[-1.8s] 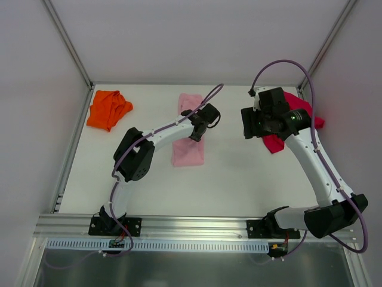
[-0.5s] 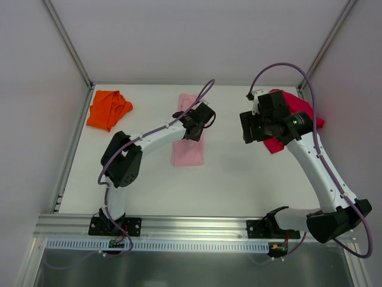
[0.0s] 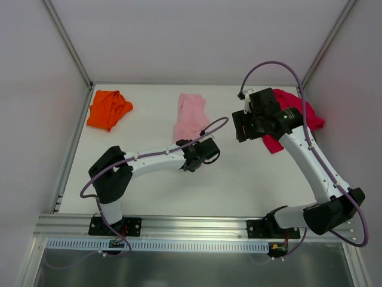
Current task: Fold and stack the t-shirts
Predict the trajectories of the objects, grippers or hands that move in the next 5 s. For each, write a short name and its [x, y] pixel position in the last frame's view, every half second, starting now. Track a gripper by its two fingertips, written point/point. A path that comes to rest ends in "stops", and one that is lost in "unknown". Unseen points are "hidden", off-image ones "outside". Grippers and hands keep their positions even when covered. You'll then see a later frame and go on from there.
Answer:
pink t-shirt: [190, 130] [190, 130] [190, 130] [190, 130] [190, 130] [190, 130] [189, 130] [187, 138] [183, 149] [186, 143] [190, 131]
robot's left gripper: [181, 159]/[187, 163] [178, 157]/[183, 161] [177, 155]/[181, 160] [180, 159]/[184, 166] [184, 162]/[188, 170] [186, 157]/[190, 164] [186, 159]/[189, 163] [182, 169]/[182, 169] [182, 178]/[183, 179] [186, 151]/[186, 151] [197, 123]/[198, 124]
robot's right gripper: [238, 137]/[252, 133] [240, 135]/[255, 130] [271, 111]/[289, 112] [273, 106]/[290, 108] [271, 107]/[288, 109] [271, 114]/[288, 116] [272, 115]/[289, 116] [274, 114]/[292, 116] [271, 112]/[288, 114] [272, 116]/[289, 117] [270, 120]/[287, 121]

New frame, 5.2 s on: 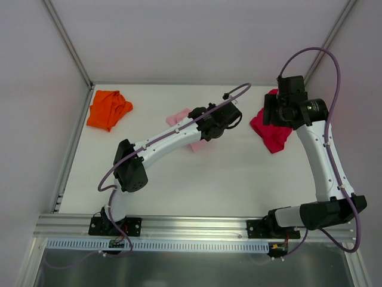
pink t-shirt: [190, 129] [190, 128] [192, 128] [193, 127] [192, 127] [191, 126] [191, 126] [191, 126] [192, 127] [189, 136] [178, 153]
robot's left gripper: [199, 121]/[200, 121] [200, 118]/[201, 119] [189, 116]/[189, 116] [185, 107]/[185, 107] [175, 111]/[176, 111] [163, 113]/[182, 118] [170, 101]/[190, 106] [187, 113]/[206, 117] [187, 121]/[205, 125] [185, 134]/[202, 137] [172, 151]/[191, 155]
robot's right gripper: [267, 121]/[284, 122] [266, 121]/[283, 122] [260, 128]/[276, 128] [257, 130]/[273, 130] [257, 131]/[273, 130] [254, 134]/[270, 133] [253, 137]/[270, 135] [255, 137]/[271, 135] [255, 138]/[272, 136] [257, 135]/[274, 133] [256, 135]/[273, 132]

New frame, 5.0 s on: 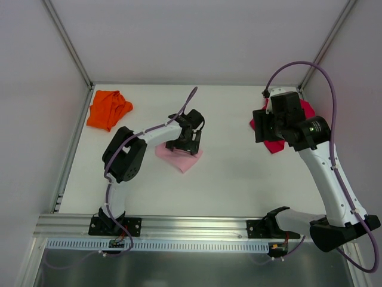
pink t-shirt: [178, 153] [178, 151] [178, 150] [178, 149] [178, 149] [178, 149] [179, 149] [181, 146] [183, 144] [172, 133] [166, 119]
robot's left gripper: [173, 150]/[191, 154] [185, 117]/[206, 120] [159, 146]/[181, 145] [161, 174]/[181, 171] [168, 168]/[185, 161] [167, 165]/[183, 156] [171, 159]/[186, 148] [177, 155]/[187, 145] [180, 154]/[181, 153] [173, 134]/[174, 133] [167, 119]/[168, 119]
robot's right gripper: [257, 135]/[274, 132] [251, 138]/[267, 135] [249, 143]/[265, 140] [240, 144]/[255, 140] [243, 145]/[258, 141] [244, 145]/[259, 141] [244, 146]/[260, 141] [245, 144]/[261, 139] [246, 143]/[262, 139] [244, 144]/[259, 139] [244, 148]/[260, 144]

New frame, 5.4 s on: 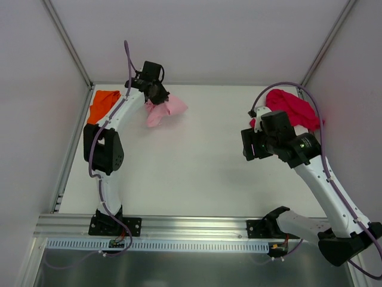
pink t-shirt: [164, 109] [149, 86] [112, 81] [93, 88] [99, 99] [108, 104] [118, 109] [121, 112] [123, 115] stops
robot's left gripper: [166, 100]/[166, 100] [149, 77]/[150, 76] [111, 71]/[111, 70] [83, 71]/[83, 70] [93, 86]/[93, 85] [99, 91]/[100, 90] [122, 95]/[123, 94] [129, 112]/[137, 105] [127, 108]/[140, 94] [131, 108]/[145, 96] [127, 112]/[141, 102]
robot's right gripper: [244, 153]/[260, 148] [244, 158]/[259, 154] [241, 166]/[255, 162] [243, 168]/[257, 164] [245, 172]/[259, 168] [246, 175]/[261, 171] [246, 174]/[260, 170] [248, 173]/[263, 169] [247, 172]/[262, 168] [247, 171]/[261, 167] [249, 173]/[264, 169]

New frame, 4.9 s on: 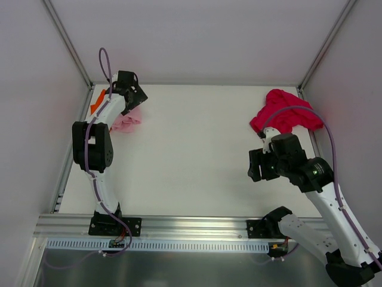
robot's left gripper: [129, 111]/[143, 101] [127, 131]/[139, 120] [128, 115]/[140, 103] [116, 109]/[129, 97] [119, 127]/[132, 116] [122, 137]/[135, 126] [118, 115]/[132, 104] [111, 99]/[127, 87] [120, 108]/[136, 96] [136, 113]/[148, 102] [125, 113]/[136, 102]
robot's right gripper: [249, 173]/[264, 169] [251, 173]/[266, 168] [251, 172]/[267, 168] [252, 170]/[267, 166] [257, 170]/[273, 165] [258, 171]/[274, 167] [256, 176]/[272, 172] [254, 169]/[270, 165] [249, 160]/[265, 156] [255, 152]/[272, 149] [269, 150]/[287, 150]

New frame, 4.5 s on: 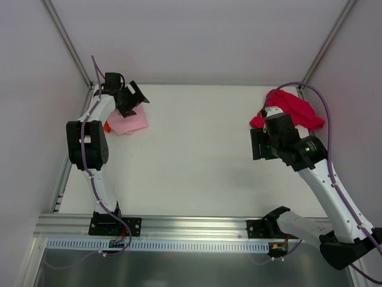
pink t-shirt: [127, 117] [122, 118] [115, 117] stops
orange t-shirt: [108, 110] [104, 110] hidden hidden [94, 108] stops
robot's left gripper: [136, 112]/[148, 101] [126, 113]/[137, 101] [114, 112]/[125, 100] [138, 97]/[149, 88] [149, 127]/[161, 121] [143, 134]/[156, 126] [133, 135]/[147, 124] [118, 97]/[132, 87] [121, 100]/[132, 89] [123, 102]/[132, 92] [122, 105]/[134, 92]
robot's right gripper: [255, 151]/[272, 149] [267, 150]/[285, 149] [278, 162]/[296, 163] [262, 166]/[282, 165] [250, 152]/[268, 152] [268, 105]/[288, 113] [286, 102]/[305, 114] [269, 94]/[289, 98] [281, 105]/[282, 105] [273, 104]/[291, 108] [269, 105]/[293, 109]

